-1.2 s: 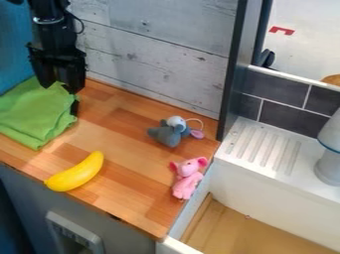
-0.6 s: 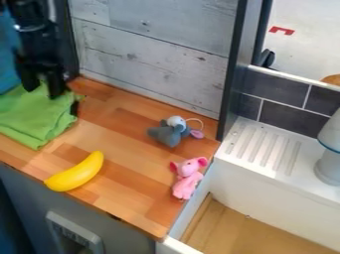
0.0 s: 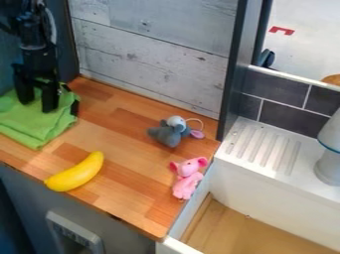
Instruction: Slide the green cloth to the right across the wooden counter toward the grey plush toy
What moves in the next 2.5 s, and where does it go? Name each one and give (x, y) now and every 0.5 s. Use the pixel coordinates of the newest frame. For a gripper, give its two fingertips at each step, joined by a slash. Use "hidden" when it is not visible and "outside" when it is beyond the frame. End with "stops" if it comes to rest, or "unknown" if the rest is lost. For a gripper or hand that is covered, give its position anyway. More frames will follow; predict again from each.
green cloth: (33, 112) (34, 114) (51, 112) (68, 111) (81, 111) (90, 112)
black robot gripper: (25, 103)/(48, 112) (30, 110)/(51, 118) (48, 108)/(69, 114) (66, 106)/(87, 110) (78, 103)/(99, 105) (87, 101)/(107, 100)

